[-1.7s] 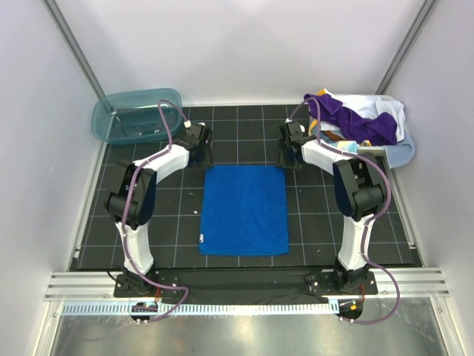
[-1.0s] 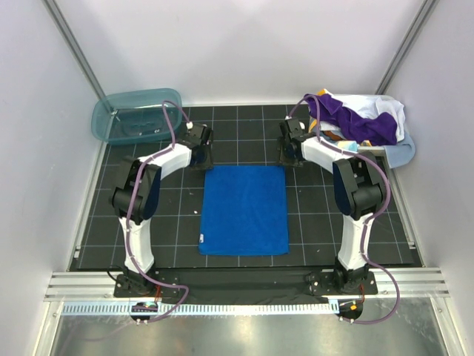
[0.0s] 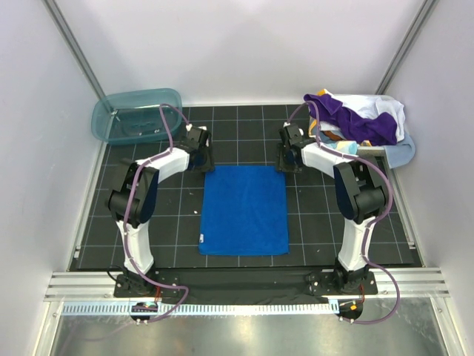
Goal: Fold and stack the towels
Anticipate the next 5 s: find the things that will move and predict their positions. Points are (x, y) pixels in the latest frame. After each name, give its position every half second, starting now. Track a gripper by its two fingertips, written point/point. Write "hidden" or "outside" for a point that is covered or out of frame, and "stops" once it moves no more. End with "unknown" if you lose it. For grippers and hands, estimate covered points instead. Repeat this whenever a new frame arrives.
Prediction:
blue towel: (244, 211) (244, 210) (244, 208) (244, 200) (242, 191) (240, 189) (240, 194) (240, 199) (240, 203) stops
robot's left gripper: (204, 171)/(212, 170) (205, 170)/(211, 170) (209, 167)/(211, 167) (212, 160)/(212, 160) (210, 143)/(210, 143) (206, 143)/(206, 143) (201, 164)/(201, 164) (197, 182)/(197, 182) (198, 190)/(198, 190) (197, 195)/(197, 195) (196, 201)/(196, 201)
robot's right gripper: (278, 171)/(289, 173) (278, 170)/(286, 170) (278, 168)/(282, 168) (278, 162)/(279, 162) (280, 152)/(281, 152) (282, 151)/(283, 151) (278, 174)/(279, 174) (279, 194)/(280, 194) (279, 198)/(280, 198) (281, 208)/(283, 208) (281, 212)/(283, 212)

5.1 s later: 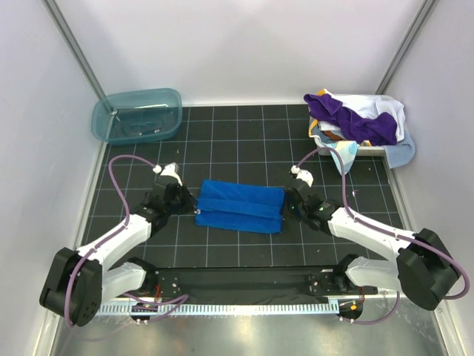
robot's left gripper: (196, 202)/(196, 202) (192, 202)/(196, 200) (215, 184)/(219, 184) (218, 204)/(221, 204) (213, 213)/(216, 212) (208, 216)/(211, 216) (211, 215)/(213, 215) (205, 219)/(208, 219) (196, 216)/(202, 215) (195, 199)/(206, 196) (190, 199)/(207, 197)
robot's right gripper: (281, 212)/(283, 212) (279, 212)/(286, 213) (273, 201)/(280, 202) (270, 206)/(277, 206) (271, 213)/(278, 214) (273, 222)/(280, 222) (272, 225)/(280, 226) (274, 228)/(282, 229) (278, 227)/(285, 228) (264, 208)/(272, 209) (268, 207)/(275, 209)

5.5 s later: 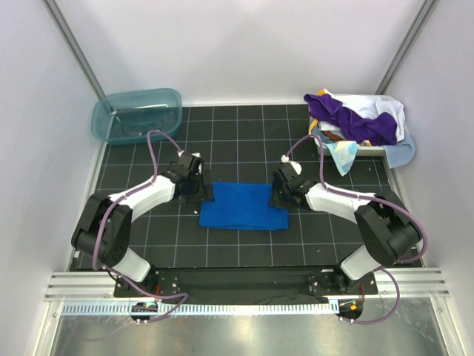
blue towel: (244, 206) (244, 206) (244, 206) (238, 198) (228, 169) (218, 143) (209, 127) (197, 119) (185, 113) (175, 111) (166, 111)
robot's left gripper: (196, 202)/(213, 200) (203, 204)/(216, 202) (210, 200)/(213, 200) (210, 187)/(210, 187) (211, 145)/(211, 145) (195, 116)/(195, 116) (194, 100)/(194, 100) (176, 96)/(176, 96) (162, 96)/(162, 96) (147, 102)/(147, 102) (134, 109)/(134, 109)
robot's right gripper: (270, 204)/(277, 205) (270, 204)/(277, 205) (270, 204)/(277, 205) (269, 200)/(278, 201) (270, 194)/(279, 196) (269, 195)/(279, 196) (268, 200)/(277, 200) (268, 201)/(277, 202) (267, 201)/(276, 201) (266, 204)/(274, 204) (265, 206)/(273, 206)

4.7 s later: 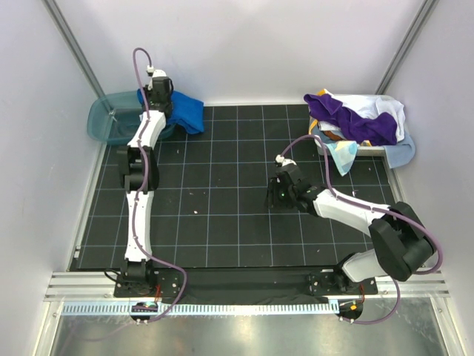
blue towel: (172, 111) (161, 111) (148, 116) (139, 120) stops
purple towel: (353, 122) (353, 122) (353, 122) (353, 122) (353, 122) (353, 122) (353, 122) (354, 122) (356, 121) (361, 106) (354, 97)
robot's left gripper: (144, 106)/(144, 106) (131, 111)/(131, 111) (119, 108)/(119, 108) (104, 109)/(119, 107) (119, 116)/(135, 113) (177, 113)/(196, 109) (240, 166)/(260, 170) (208, 177)/(230, 182) (207, 180)/(228, 186) (207, 181)/(228, 187) (196, 166)/(218, 169)
robot's right gripper: (265, 204)/(274, 204) (264, 207)/(273, 207) (264, 210)/(272, 210) (261, 211)/(270, 210) (260, 206)/(269, 206) (279, 163)/(290, 164) (325, 96)/(341, 107) (316, 99)/(328, 108) (325, 102)/(327, 104) (355, 64)/(356, 65) (350, 39)/(351, 41)

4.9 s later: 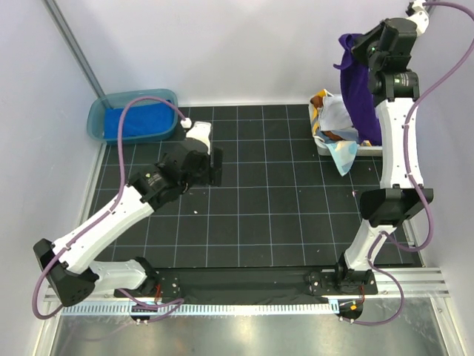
purple towel: (361, 95) (300, 120) (281, 177) (269, 209) (258, 240) (254, 248) (254, 249) (253, 250) (259, 241) (268, 235) (275, 233)
robot's left gripper: (198, 168)/(220, 171) (172, 156)/(193, 152) (185, 170)/(204, 165) (209, 185)/(226, 183) (232, 176)/(247, 175) (238, 175)/(251, 174) (228, 173)/(241, 170) (230, 173)/(243, 171) (247, 174)/(260, 173) (266, 177)/(279, 178) (269, 176)/(282, 177)
robot's right gripper: (353, 40)/(355, 41) (261, 90)/(263, 90) (235, 224)/(237, 224) (228, 277)/(234, 272) (269, 200)/(282, 200) (263, 184)/(273, 183) (262, 186)/(272, 185) (271, 188)/(273, 188) (301, 180)/(302, 180) (323, 193)/(324, 193) (340, 198)/(340, 198)

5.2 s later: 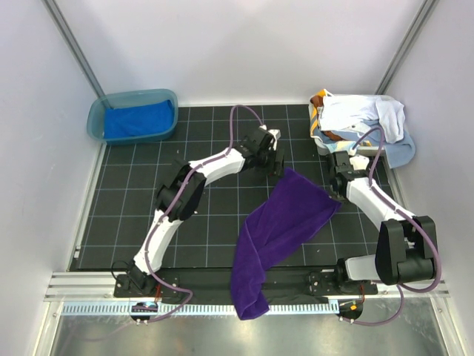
purple towel: (277, 233) (277, 233) (270, 230) (266, 228) (270, 229) (272, 229) (272, 229) (272, 229) (272, 229) (270, 227) (265, 179)
robot's left gripper: (271, 175)/(284, 176) (276, 179)/(285, 181) (268, 183)/(268, 183) (238, 171)/(247, 173) (250, 163)/(262, 166) (258, 162)/(269, 167) (263, 162)/(272, 166) (265, 163)/(271, 167) (266, 166)/(272, 169) (264, 168)/(264, 168) (234, 124)/(234, 124)
robot's right gripper: (342, 200)/(342, 200) (341, 200)/(342, 201) (335, 194)/(336, 194) (320, 184)/(321, 184) (328, 189)/(329, 189) (327, 191)/(328, 191) (327, 190)/(327, 190) (326, 190)/(327, 190) (326, 189)/(326, 189) (322, 182)/(322, 182) (312, 128)/(313, 128)

